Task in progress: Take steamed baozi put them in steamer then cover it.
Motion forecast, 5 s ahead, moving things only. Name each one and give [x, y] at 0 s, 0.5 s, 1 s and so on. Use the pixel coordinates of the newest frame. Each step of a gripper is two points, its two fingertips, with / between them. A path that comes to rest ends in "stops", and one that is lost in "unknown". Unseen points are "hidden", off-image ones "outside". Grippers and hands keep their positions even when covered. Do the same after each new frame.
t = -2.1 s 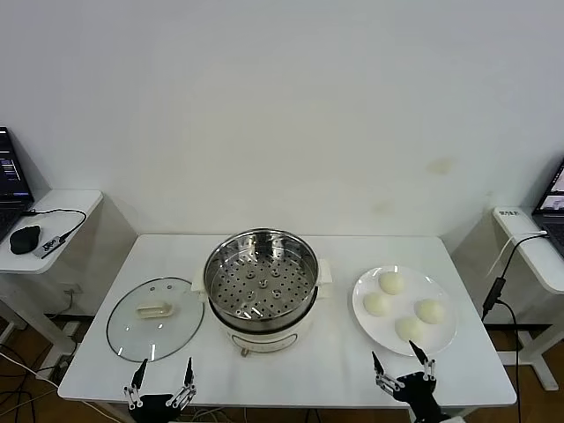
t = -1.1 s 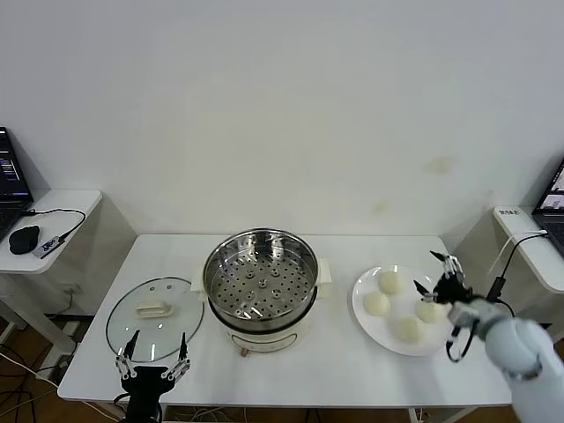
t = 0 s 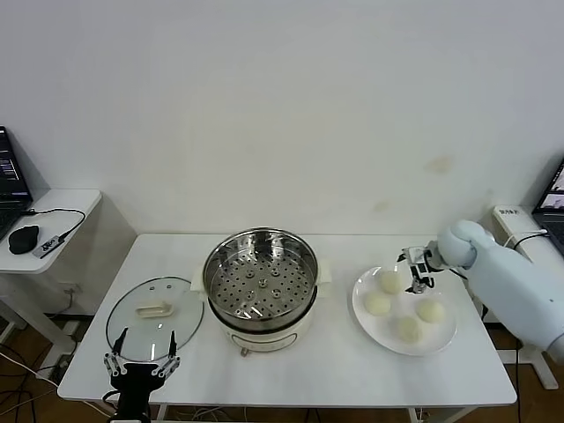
white baozi: [391, 282] [391, 282] [391, 282] [388, 264] [382, 233] [315, 223] [270, 242] [261, 250] stops
robot's left gripper: [129, 326]/[174, 329] [127, 327]/[172, 330] [130, 327]/[175, 331] [133, 327]/[178, 331] [138, 326]/[182, 330] [136, 326]/[178, 325] [126, 322]/[168, 319] [125, 318]/[167, 315] [125, 318]/[167, 315] [128, 316]/[171, 314] [135, 313]/[177, 313]
robot's right gripper: [398, 264]/[404, 292] [394, 270]/[399, 293] [392, 275]/[395, 291] [391, 262]/[395, 278] [369, 210]/[373, 228] [295, 216]/[305, 234] [257, 240]/[272, 253] [252, 246]/[268, 256] [249, 242]/[277, 257] [274, 219]/[298, 244] [351, 227]/[367, 258]

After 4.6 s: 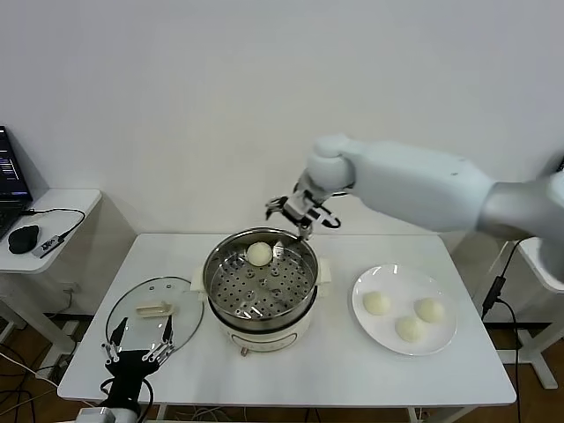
white baozi: [376, 303] [376, 303] [376, 303] [376, 303] [376, 303] [366, 288] [348, 264] [330, 239] [301, 239] [264, 257] [234, 271]
robot's left gripper: [129, 315]/[172, 313] [135, 313]/[177, 313] [133, 315]/[175, 316] [130, 317]/[172, 318] [131, 317]/[173, 318] [130, 316]/[172, 317] [131, 311]/[174, 312] [132, 306]/[175, 308] [127, 304]/[170, 305] stops
robot's right gripper: [288, 218]/[311, 244] [364, 234]/[378, 265] [383, 268]/[393, 299] [375, 287]/[384, 315] [376, 293]/[383, 318] [377, 290]/[382, 310] [381, 258]/[386, 277] [337, 222]/[343, 242] [275, 236]/[280, 257] [244, 256]/[246, 276] [237, 264]/[238, 285]

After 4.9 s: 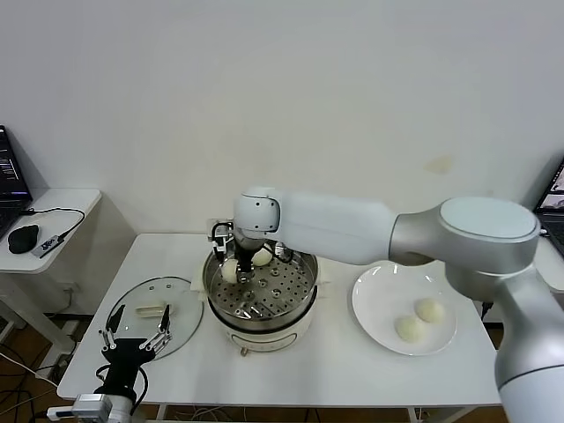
white baozi: [409, 329] [409, 329] [409, 329] [409, 329] [409, 329] [409, 329] [409, 329] [406, 318] [400, 292] [394, 266] [330, 238]
robot's left gripper: [126, 303]/[169, 303] [126, 303]/[169, 303] [127, 302]/[170, 303] [132, 305]/[174, 307] [133, 310]/[175, 312] [130, 312]/[172, 314] stops
robot's right gripper: [238, 263]/[239, 284] [242, 254]/[244, 285] [282, 236]/[290, 268] [366, 253]/[380, 286] [410, 296]/[423, 328] [417, 311]/[428, 343] [409, 314]/[417, 343] [407, 318]/[413, 339] [409, 306]/[414, 323] [389, 252]/[394, 270] [318, 227]/[326, 246]

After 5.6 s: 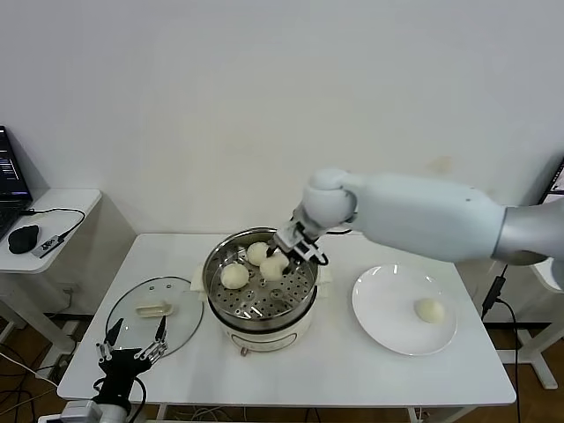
white baozi: [273, 267] [266, 280] [260, 291] [256, 300] stops
robot's right gripper: [265, 265]/[279, 281] [253, 288]/[271, 298] [247, 296]/[268, 305] [240, 281]/[273, 297] [279, 245]/[308, 268] [360, 246]/[378, 277] [408, 272]/[419, 303] [425, 291]/[433, 321] [425, 295]/[432, 323] [426, 298]/[430, 319] [426, 290]/[430, 308]

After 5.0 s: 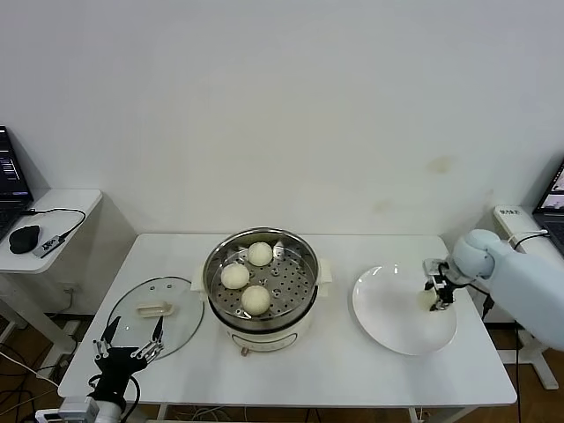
white baozi: [429, 300] [402, 260] [337, 238] [287, 254] [282, 266] [285, 270] stops
robot's left gripper: [122, 314]/[163, 314] [124, 308]/[165, 308] [124, 305]/[165, 305] [117, 306]/[159, 305] [115, 306]/[157, 304] [116, 305]/[157, 304] [116, 306]/[157, 305] [118, 309]/[158, 307] [115, 308]/[157, 312] [117, 300]/[142, 320] [131, 297]/[142, 320]
robot's right gripper: [426, 290]/[430, 308] [396, 244]/[401, 264] [330, 230]/[333, 252] [285, 247]/[286, 268] [285, 261]/[286, 282] [283, 253]/[284, 282] [280, 235]/[277, 268] [284, 213]/[266, 244] [357, 233]/[326, 250] [444, 284]/[406, 289] [481, 306]/[439, 307]

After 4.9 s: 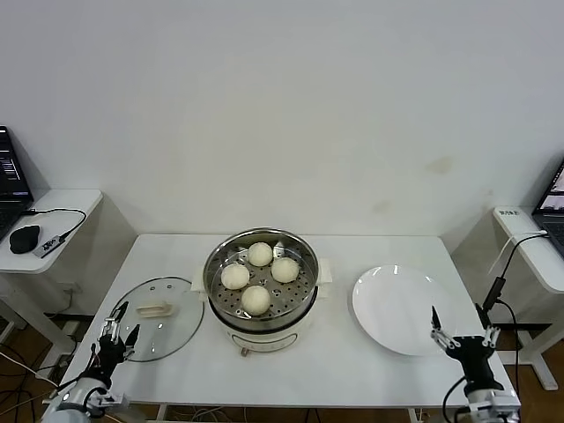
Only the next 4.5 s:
glass lid with cream handle: [155, 319] [155, 319] [155, 319] [155, 319] [156, 318] [155, 318] [144, 309] [125, 294] [124, 276] [169, 261]
robot's left gripper: [129, 300]/[142, 323] [141, 287]/[149, 309] [146, 282]/[153, 304] [147, 277]/[154, 299] [147, 279]/[153, 296] [150, 289]/[152, 293] [148, 285]/[149, 287] [127, 270]/[128, 272] [109, 239]/[110, 242] [161, 227]/[162, 229]
robot's right gripper: [476, 303]/[435, 304] [492, 314]/[450, 314] [497, 318]/[454, 318] [496, 320]/[452, 320] [493, 321]/[450, 321] [491, 320]/[448, 320] [487, 317]/[444, 319] [477, 314]/[436, 317] [473, 315]/[432, 319] [465, 323]/[425, 327]

